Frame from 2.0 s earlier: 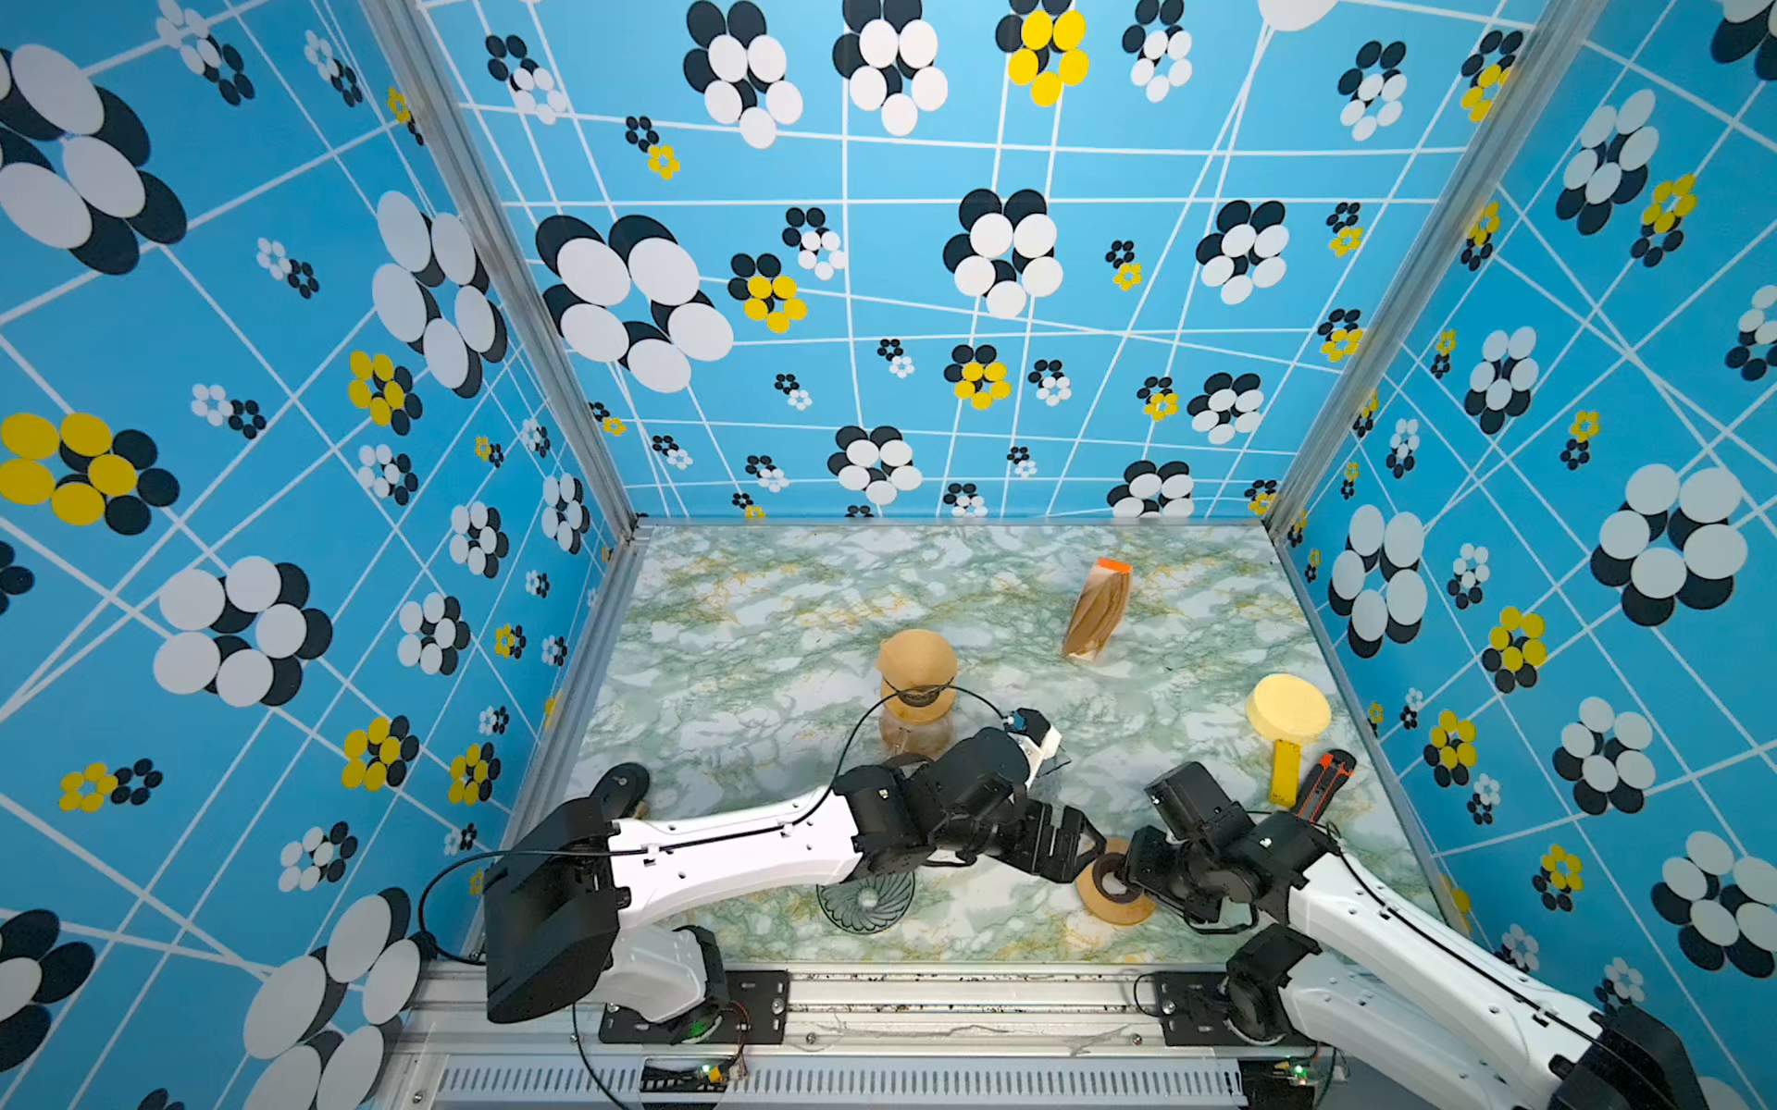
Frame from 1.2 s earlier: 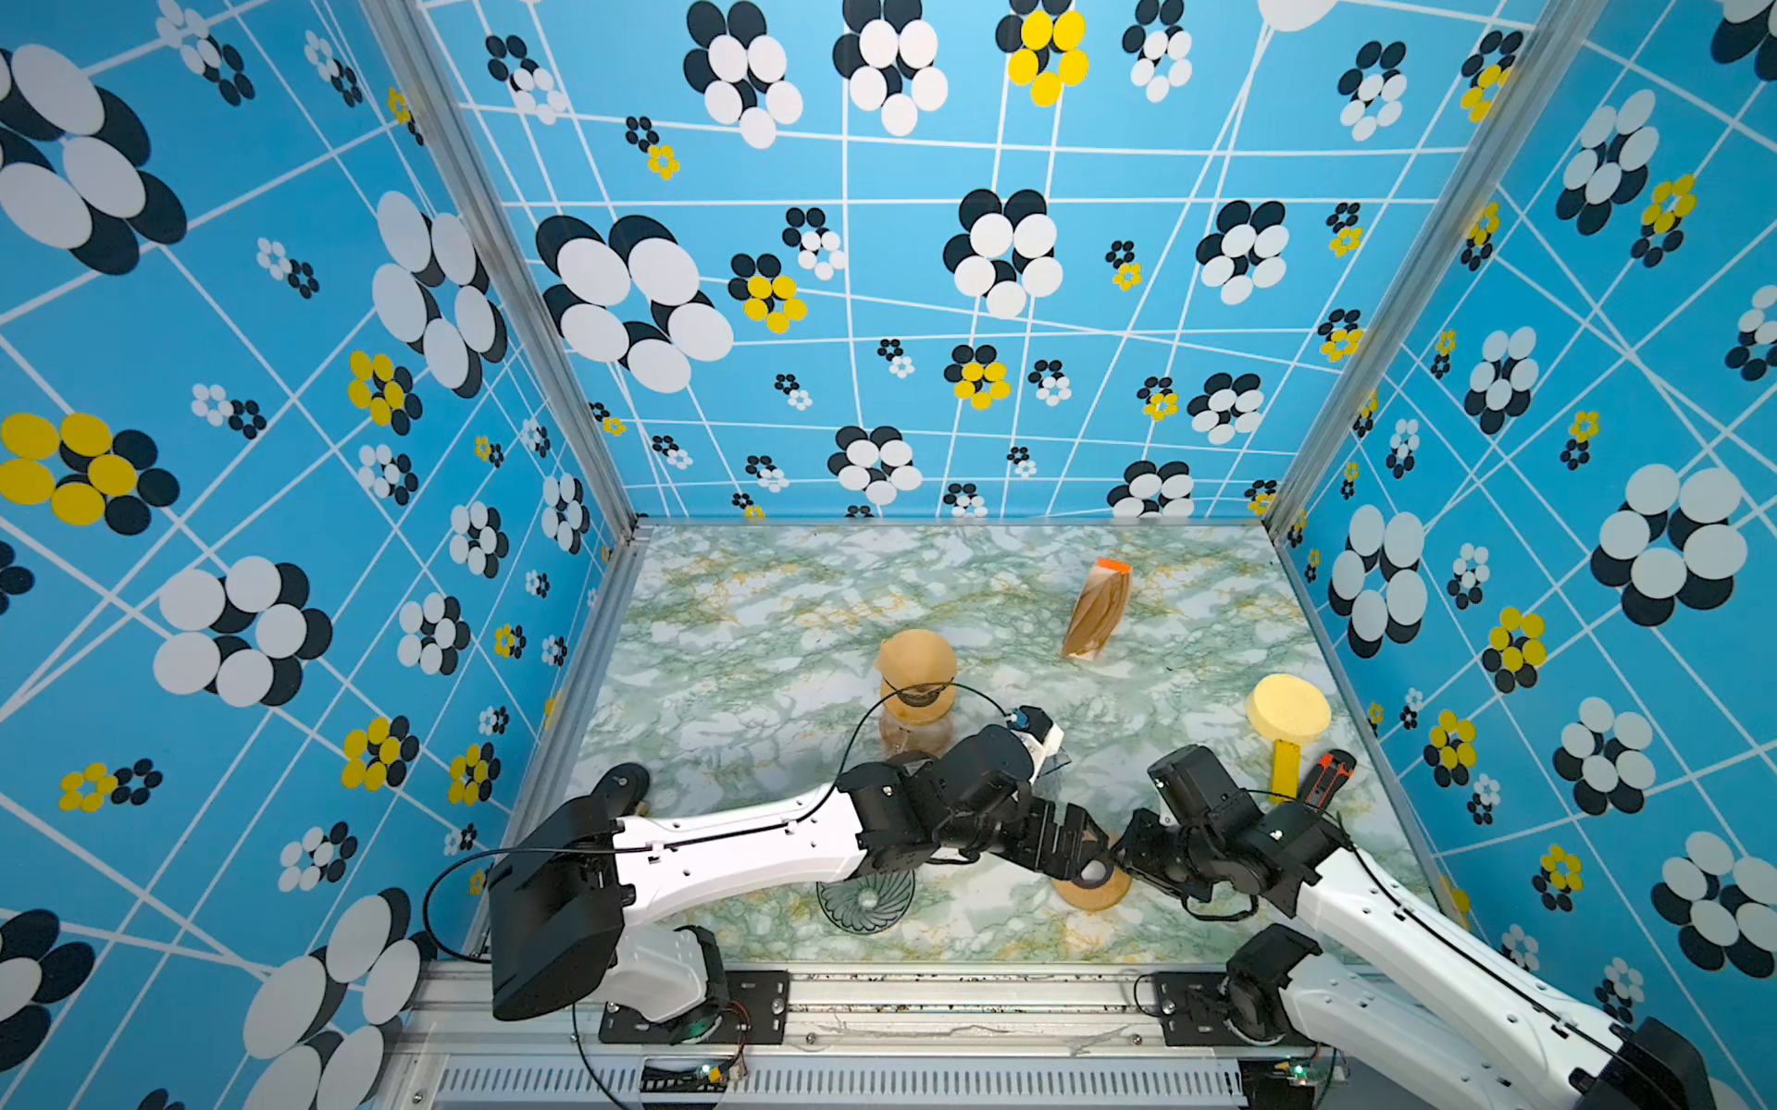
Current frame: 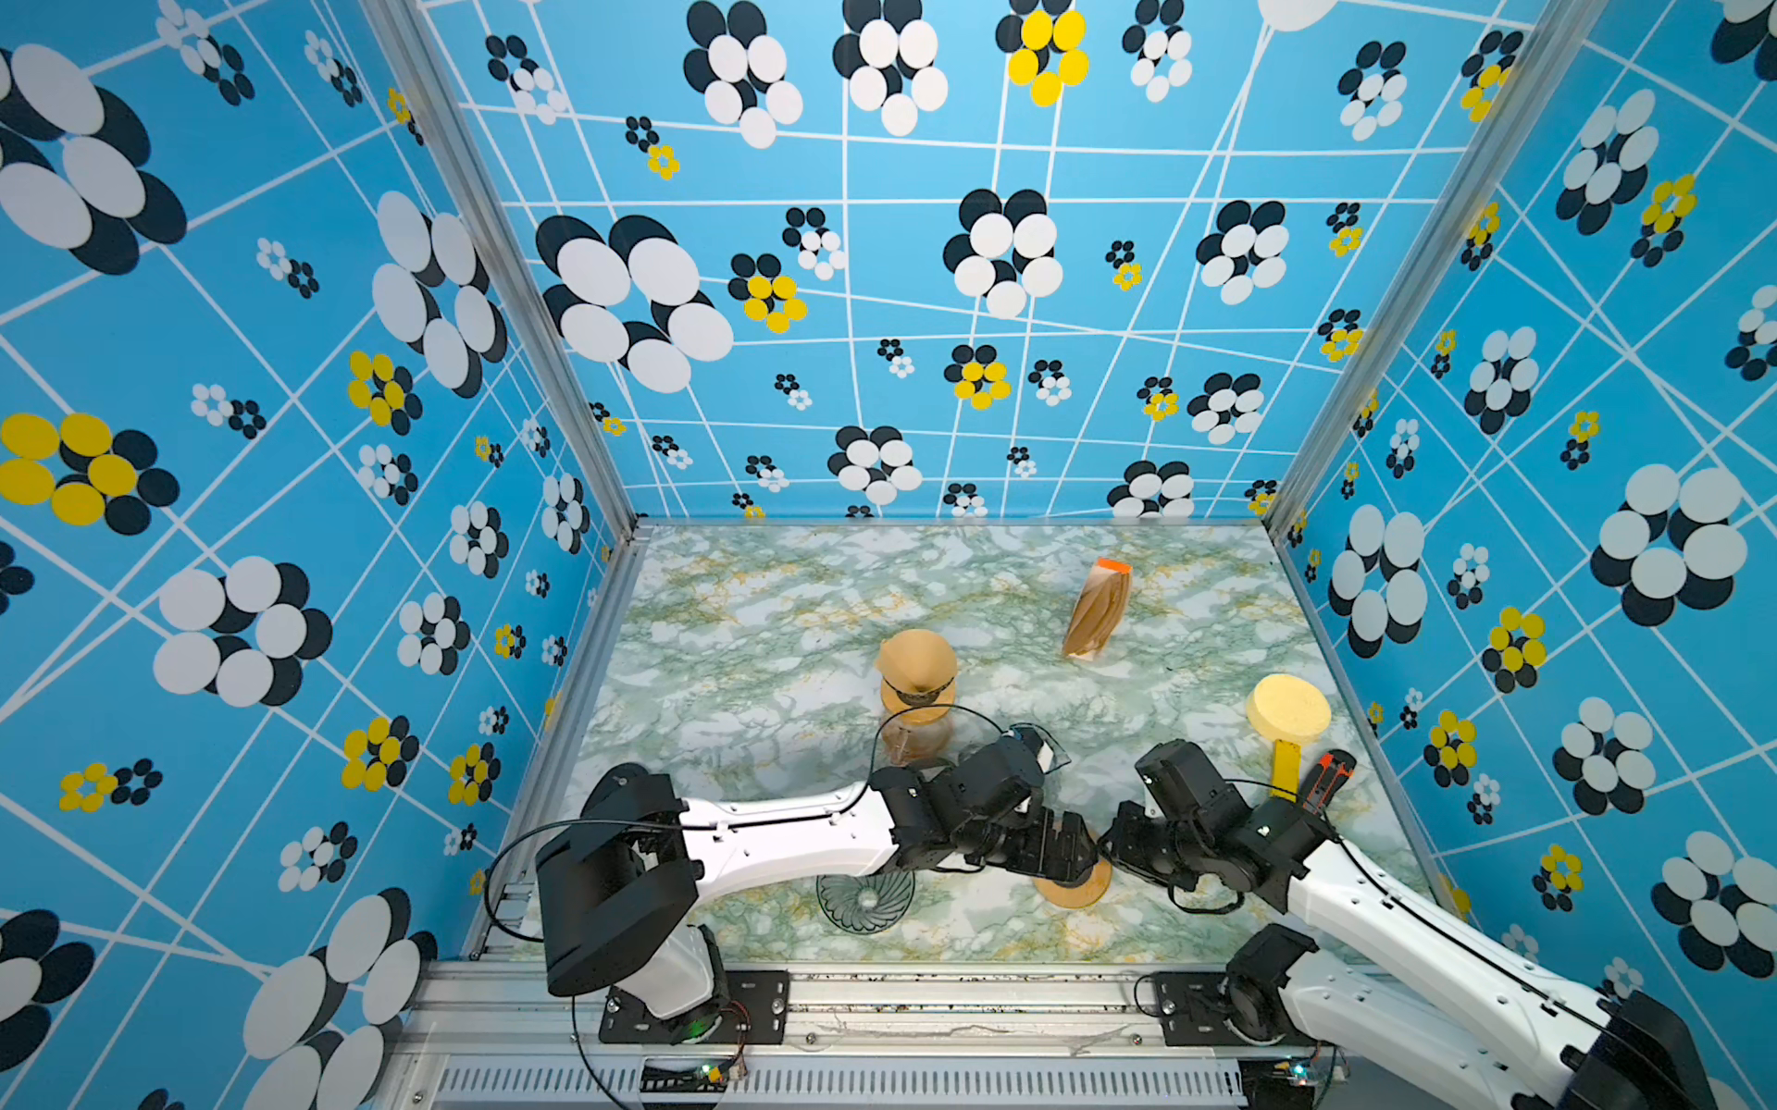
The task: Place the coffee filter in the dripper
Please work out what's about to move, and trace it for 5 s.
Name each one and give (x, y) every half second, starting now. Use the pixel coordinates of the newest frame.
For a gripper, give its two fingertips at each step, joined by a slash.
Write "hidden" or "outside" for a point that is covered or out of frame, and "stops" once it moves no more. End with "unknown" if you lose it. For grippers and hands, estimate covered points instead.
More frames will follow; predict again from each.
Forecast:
wooden ring holder: (1072, 869) (1072, 866) (1069, 866) (1066, 864) (1063, 862) (1058, 857) (1084, 855) (1110, 852) (1136, 849) (1100, 803) (1064, 756)
robot's left gripper: (1031, 840)/(1096, 850) (1029, 856)/(1095, 861) (1041, 852)/(1104, 853) (1036, 846)/(1097, 843) (1039, 847)/(1099, 842) (1036, 842)/(1095, 834) (1046, 821)/(1100, 820) (993, 776)/(1048, 783) (970, 782)/(1026, 789) (967, 770)/(1021, 778) (944, 740)/(997, 747)
robot's right gripper: (1098, 847)/(1112, 853) (1096, 851)/(1112, 858) (1096, 851)/(1110, 857) (1090, 848)/(1106, 855) (1079, 850)/(1096, 858) (1074, 840)/(1085, 845) (1095, 831)/(1103, 834) (1138, 827)/(1148, 829) (1136, 828)/(1147, 830) (1134, 780)/(1144, 781) (1091, 712)/(1098, 714)

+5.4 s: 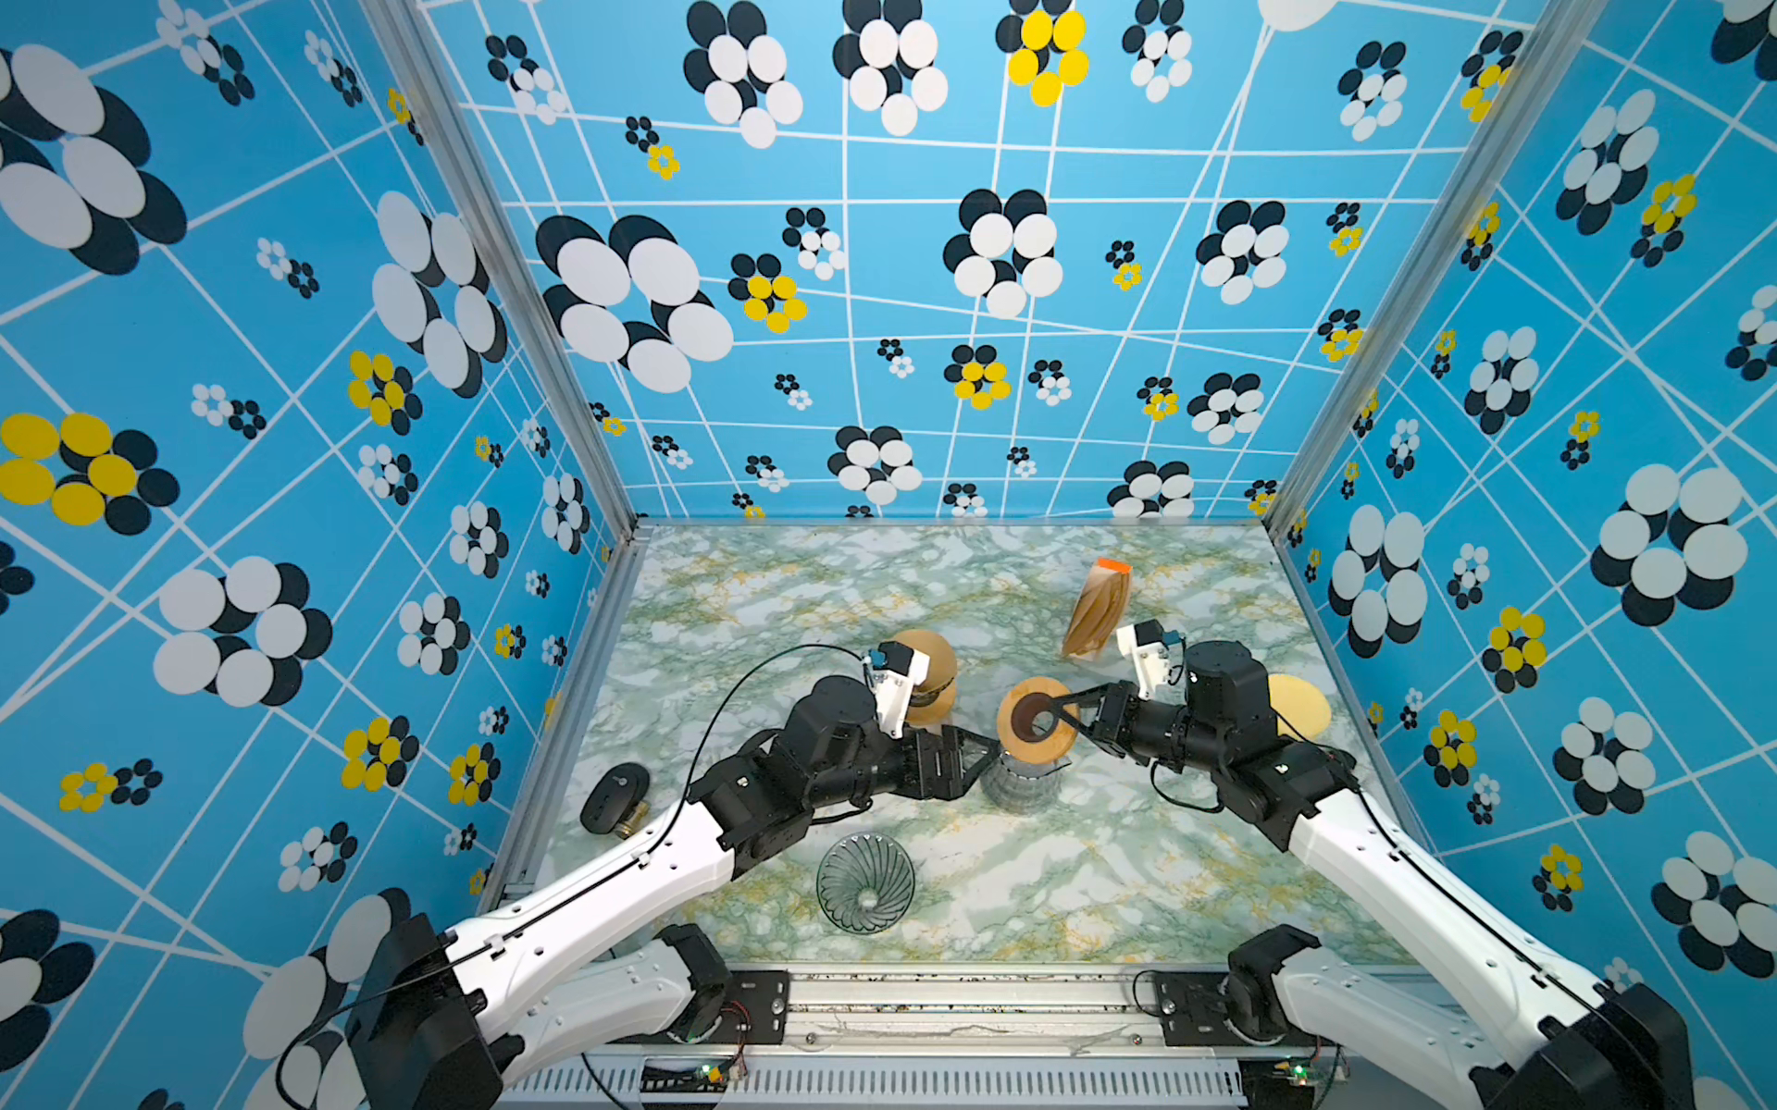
robot's right gripper: (1052, 705)/(1056, 708) (1043, 710)/(1046, 715) (1041, 724)/(1044, 728) (1040, 726)/(1043, 730) (1039, 726)/(1044, 731) (1043, 728)/(1051, 739) (1052, 730)/(1061, 742) (1066, 726)/(1085, 741) (1049, 735)/(1083, 749) stops

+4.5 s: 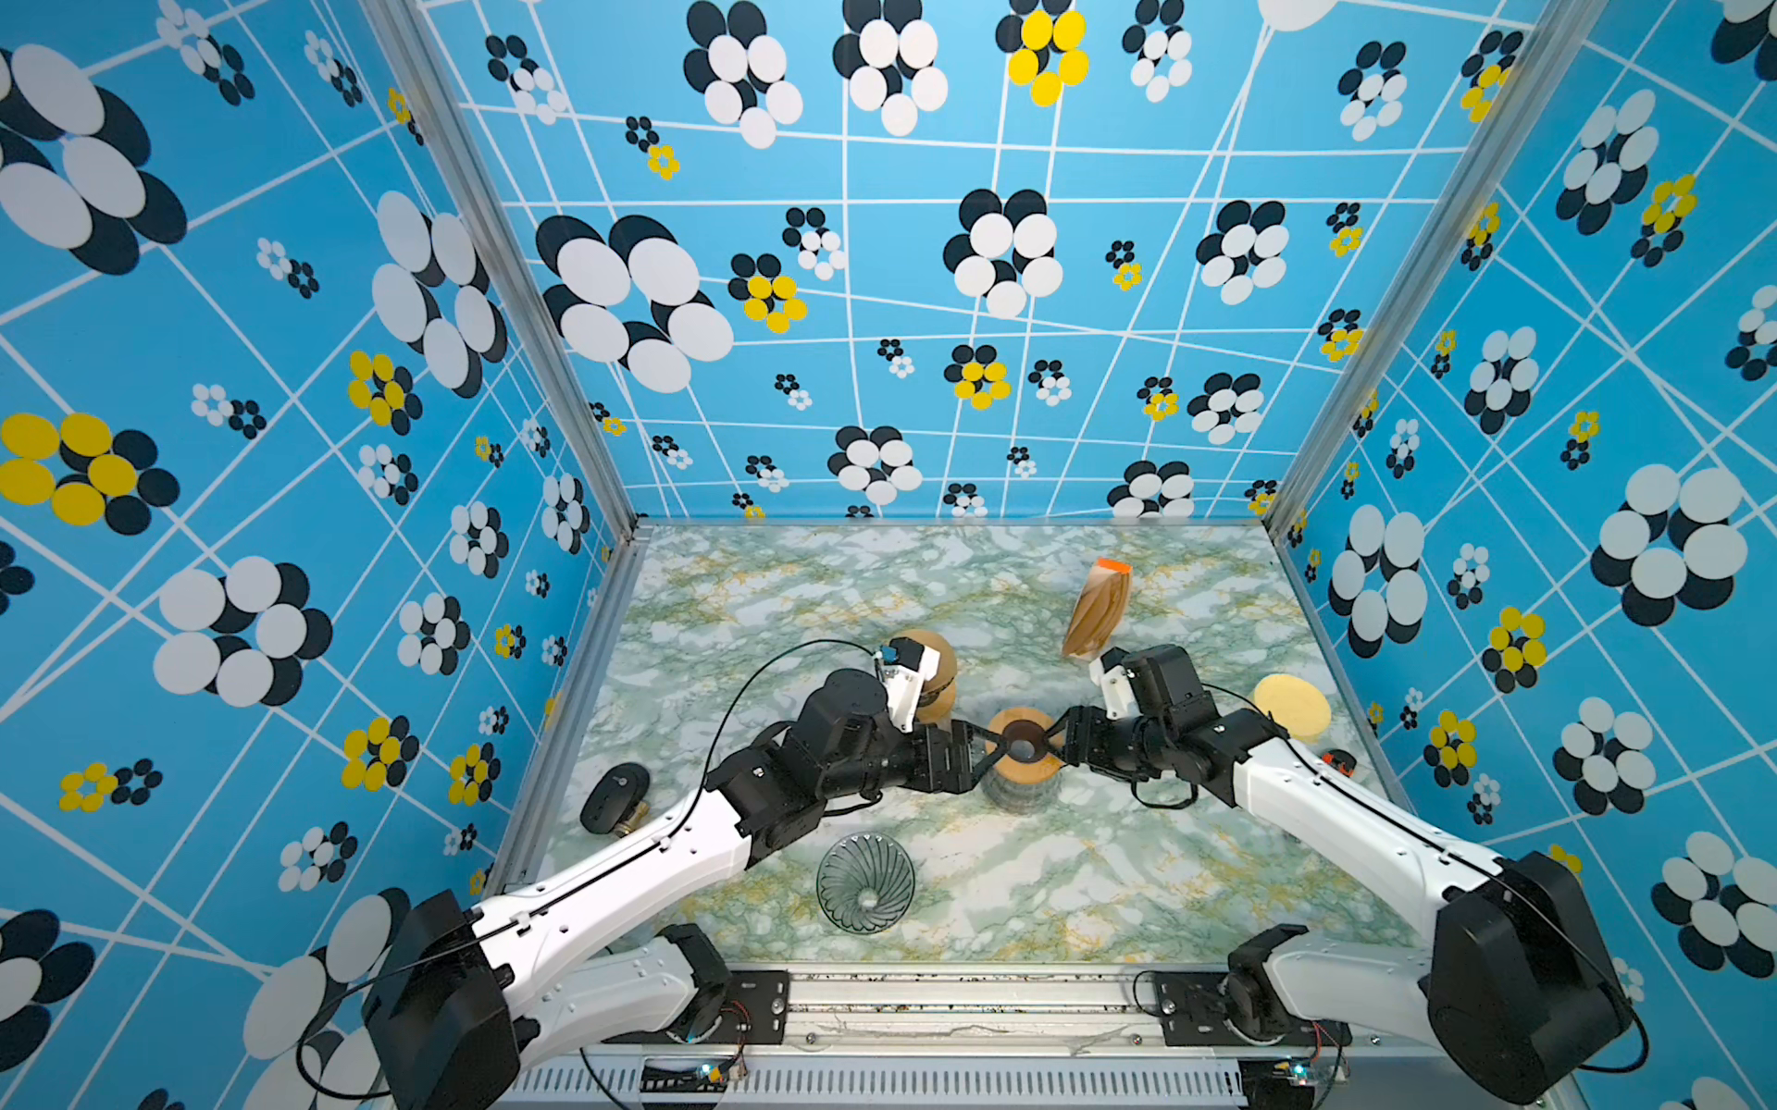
robot's left gripper: (954, 735)/(1006, 742) (954, 735)/(1007, 743) (924, 739)/(980, 744) (867, 755)/(929, 753) (823, 784)/(887, 775) (814, 845)/(867, 831) (811, 873)/(850, 862) (823, 880)/(848, 872) (837, 875)/(852, 870) stops
robot's right gripper: (1041, 741)/(1075, 753) (1043, 742)/(1071, 751) (1046, 727)/(1088, 740) (1044, 724)/(1097, 737) (1015, 749)/(1073, 749) (1015, 765)/(1071, 759) stops

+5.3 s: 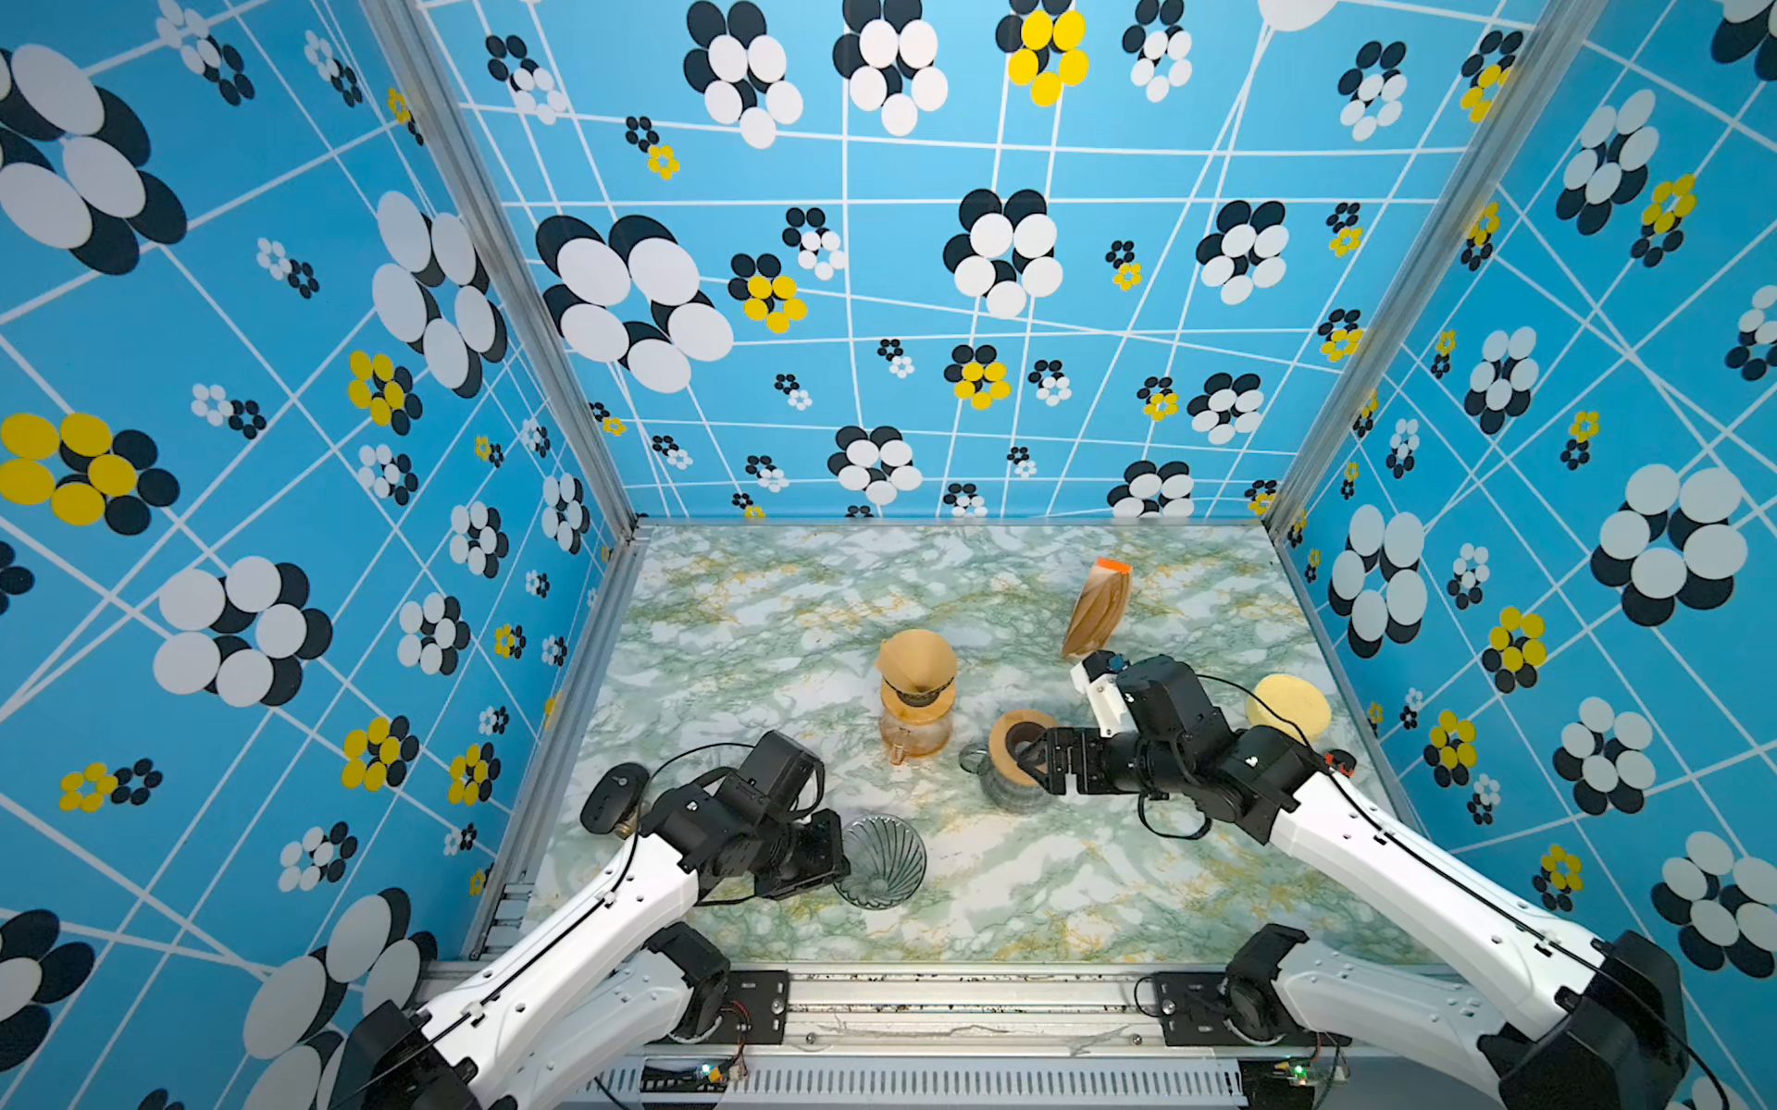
ribbed glass dripper: (877, 860) (914, 763) (989, 702) (1030, 704) (1043, 716) stops
robot's left gripper: (848, 865)/(852, 863) (883, 768)/(886, 767) (953, 703)/(956, 702) (999, 693)/(1002, 693) (1010, 709)/(1013, 709) stops
robot's right gripper: (1020, 760)/(1078, 760) (1052, 727)/(1114, 733) (1082, 755)/(1140, 740) (1118, 775)/(1179, 757) (1119, 775)/(1181, 757) (1116, 774)/(1178, 757) stops

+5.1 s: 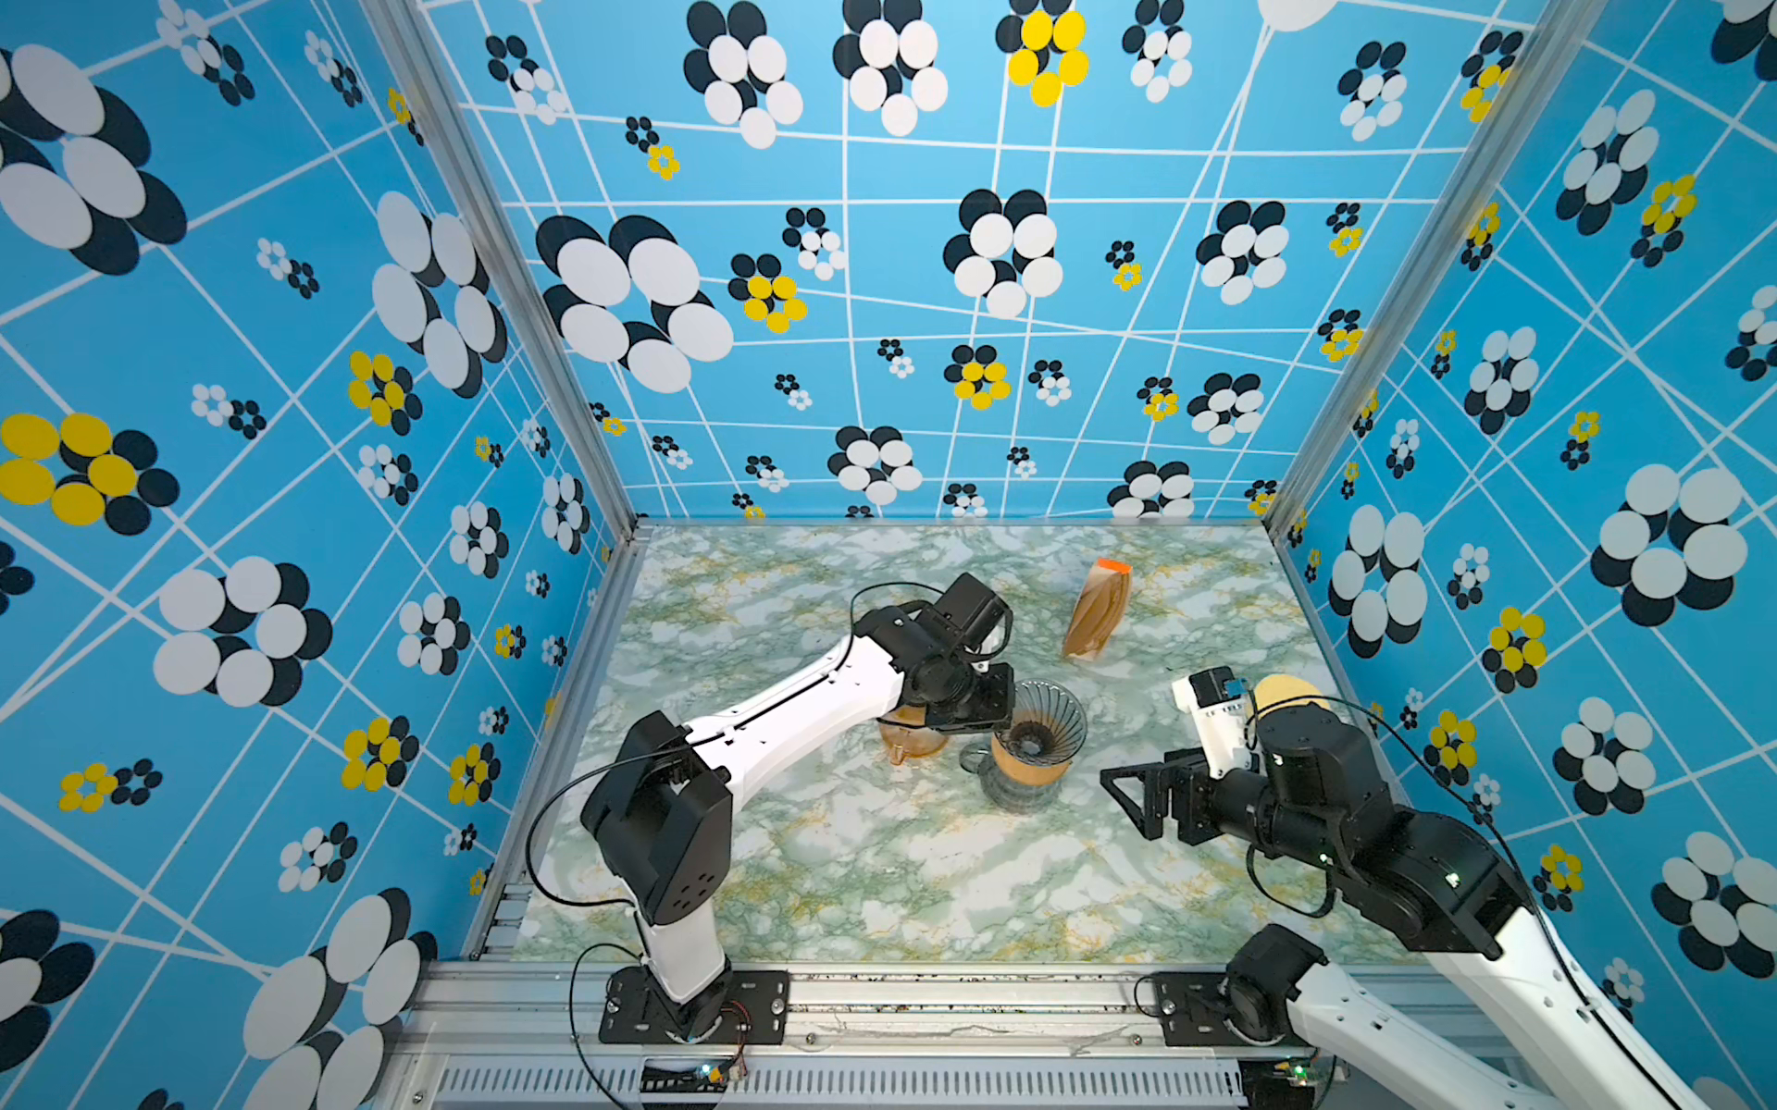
robot's left gripper: (1005, 719)/(1010, 719) (1003, 719)/(1012, 718) (1004, 719)/(1009, 718) (1005, 718)/(1009, 718) (1006, 717)/(1009, 716) (1002, 717)/(1013, 715) (993, 707)/(1014, 704) (932, 675)/(999, 679) (863, 692)/(927, 719) (827, 726)/(890, 765) (806, 718)/(871, 756)
robot's right gripper: (1103, 776)/(1164, 760) (1100, 775)/(1161, 759) (1100, 772)/(1160, 756) (1099, 774)/(1159, 759) (1098, 775)/(1158, 761) (1096, 775)/(1156, 761) (1096, 772)/(1155, 760) (1111, 712)/(1159, 713) (1118, 638)/(1140, 642) (1107, 597)/(1120, 599) (1106, 595)/(1119, 596)

